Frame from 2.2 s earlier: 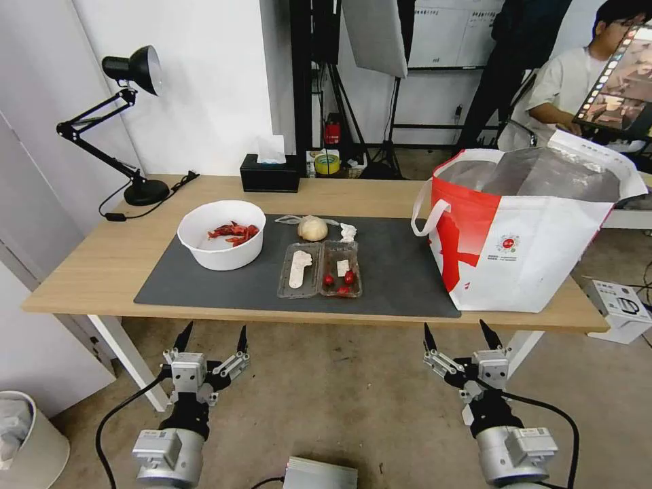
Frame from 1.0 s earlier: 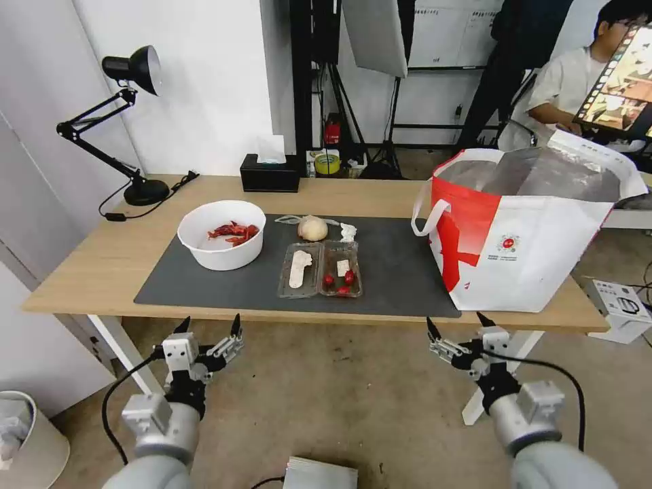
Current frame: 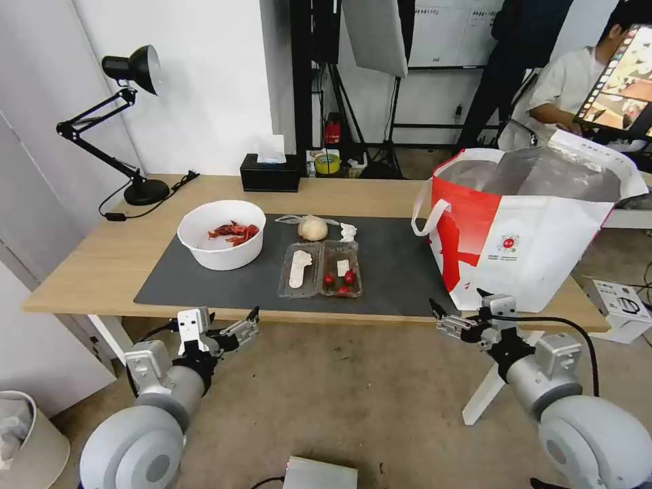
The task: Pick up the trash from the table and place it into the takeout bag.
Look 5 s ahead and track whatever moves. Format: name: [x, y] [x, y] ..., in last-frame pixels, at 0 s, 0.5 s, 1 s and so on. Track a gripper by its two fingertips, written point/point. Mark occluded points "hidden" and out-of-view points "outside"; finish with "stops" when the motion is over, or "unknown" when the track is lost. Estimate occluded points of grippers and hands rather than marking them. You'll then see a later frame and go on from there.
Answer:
robot's left gripper: [213, 316]/[258, 308] [228, 314]/[269, 302] [270, 328]/[300, 302] [296, 316]/[322, 286] [308, 315]/[334, 286] [307, 309]/[332, 280] [297, 307]/[321, 276] [306, 303]/[329, 273] [307, 297]/[330, 267] [299, 293]/[321, 262] [297, 270]/[319, 239]
robot's right gripper: [480, 292]/[432, 302] [480, 289]/[432, 299] [481, 289]/[433, 298] [486, 291]/[438, 300] [491, 294]/[442, 302] [493, 295]/[444, 302] stops

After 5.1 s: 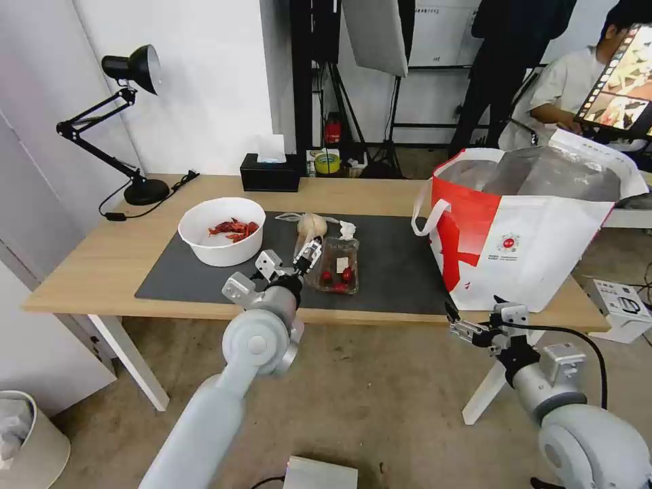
clear plastic clamshell box with leftovers: [326, 263] [335, 264] stops
robot's left gripper: [298, 268]/[320, 237] [311, 260]/[334, 230] [318, 264]/[352, 246] [338, 251]/[359, 259] [342, 278]/[342, 278] [339, 273]/[339, 273] [333, 274]/[333, 275] [335, 275]/[335, 275] stops
robot's right gripper: [497, 299]/[447, 305] [499, 298]/[449, 304] [508, 298]/[456, 304] [507, 285]/[458, 285] [477, 268]/[443, 258] [434, 252]/[413, 232] [391, 261]/[369, 239] [376, 258]/[351, 237] [371, 259]/[344, 241] [367, 261]/[339, 243] [361, 264]/[332, 247]

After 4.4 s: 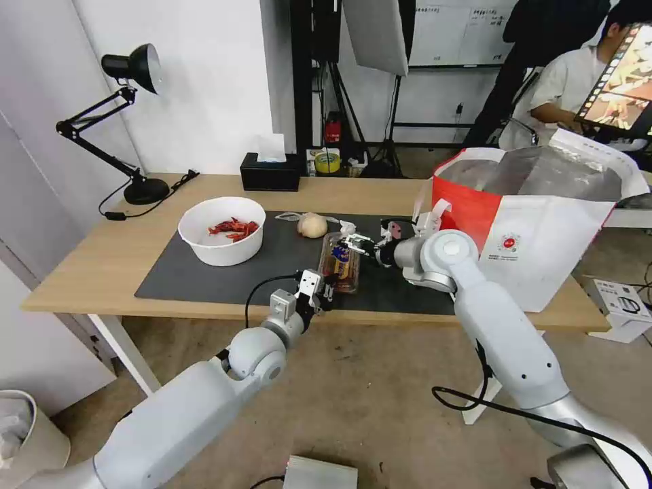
clear plastic clamshell box with leftovers: [339, 263] [339, 263] [339, 263] [338, 264] [337, 261] [340, 241] [410, 182] [536, 103] [527, 163] [520, 174] hidden
robot's left gripper: [338, 275]/[338, 275] [338, 275]/[339, 275] [342, 274]/[343, 274] [342, 273]/[342, 274] [333, 269]/[334, 269] [288, 280]/[293, 281] [264, 293]/[294, 299] [259, 297]/[300, 304] stops
robot's right gripper: [368, 261]/[339, 243] [362, 264]/[334, 246] [355, 262]/[337, 252] [349, 262]/[348, 261] [349, 262]/[349, 262] [349, 241]/[349, 241] [403, 146]/[403, 146] [560, 101]/[560, 101] [544, 158]/[543, 158] [536, 174]/[534, 173] [540, 168]/[519, 154]

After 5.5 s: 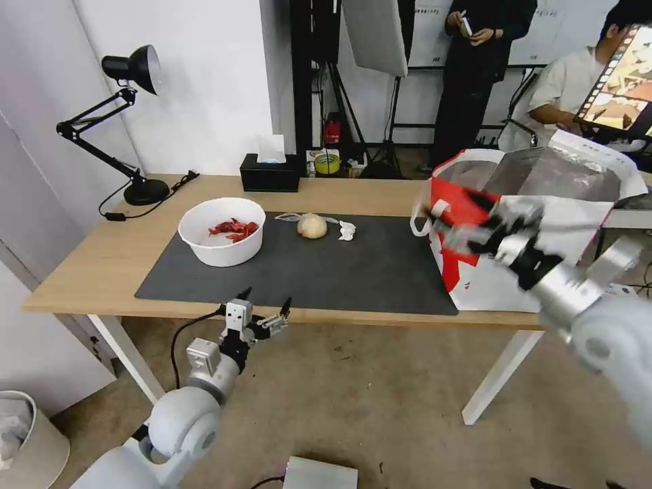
crumpled white tissue: [346, 230] [346, 230] [346, 230] [346, 230] [346, 230] [346, 230] [346, 230] [346, 230] [346, 230] [349, 230] [364, 209]
robot's left gripper: [249, 290]/[291, 299] [233, 293]/[275, 303] [220, 300]/[262, 309] [222, 305]/[264, 313] [226, 301]/[267, 310] stops
robot's right gripper: [461, 197]/[423, 217] [460, 281]/[422, 300] [466, 296]/[428, 312] [465, 296]/[427, 311] [410, 243]/[374, 255] [384, 217]/[349, 223] [372, 220]/[338, 226] [367, 221]/[335, 226] [362, 225]/[335, 229] [353, 233]/[346, 234] [355, 208]/[355, 208]

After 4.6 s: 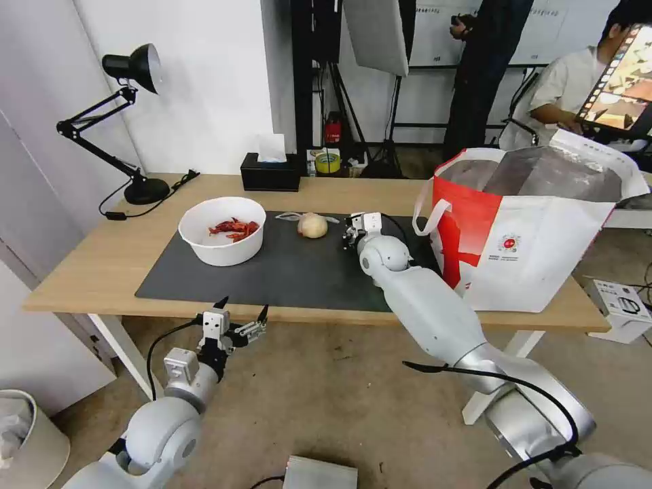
crumpled white tissue: [350, 230] [367, 204] [433, 162] [496, 148] hidden hidden hidden hidden hidden hidden hidden
robot's right gripper: [352, 233]/[348, 234] [358, 201]/[358, 201] [421, 155]/[421, 155] [508, 130]/[508, 130] [511, 162]/[501, 161] [527, 165]/[488, 164] [476, 157]/[430, 161] [453, 253]/[411, 268] [459, 304]/[418, 317] [453, 307]/[413, 320] [413, 243]/[374, 256]

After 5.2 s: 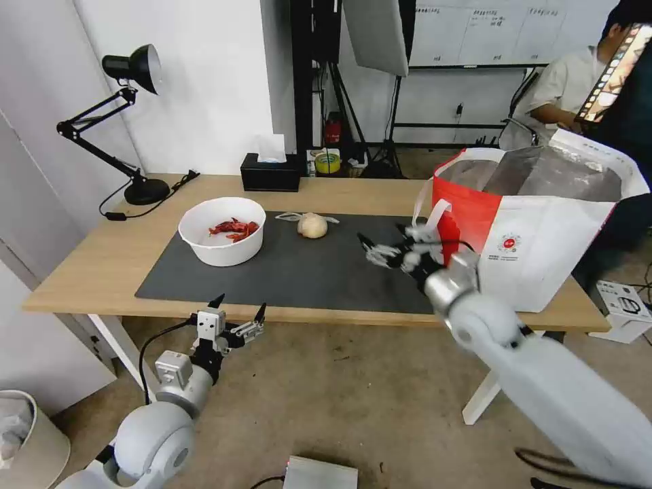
round bun in knotted plastic wrap: [312, 225] [312, 225] [312, 224] [312, 224] [312, 223] [313, 221] [319, 213] [388, 183] [473, 148] [536, 144] [542, 158]
robot's left gripper: [222, 297]/[266, 305] [221, 299]/[265, 306] [223, 300]/[267, 307] [225, 301]/[269, 309] [225, 303]/[269, 311] [226, 303]/[270, 311] [226, 303]/[271, 311] [227, 303]/[272, 311] [231, 307]/[276, 316] stops
robot's right gripper: [391, 220]/[355, 229] [356, 201]/[323, 208] [337, 199]/[305, 206] [328, 212]/[298, 220] [331, 220]/[301, 229] [326, 228]/[311, 232] [325, 223]/[323, 224] [339, 194]/[337, 195] [456, 131]/[452, 132] [543, 160]/[540, 161] [547, 175]/[534, 175]

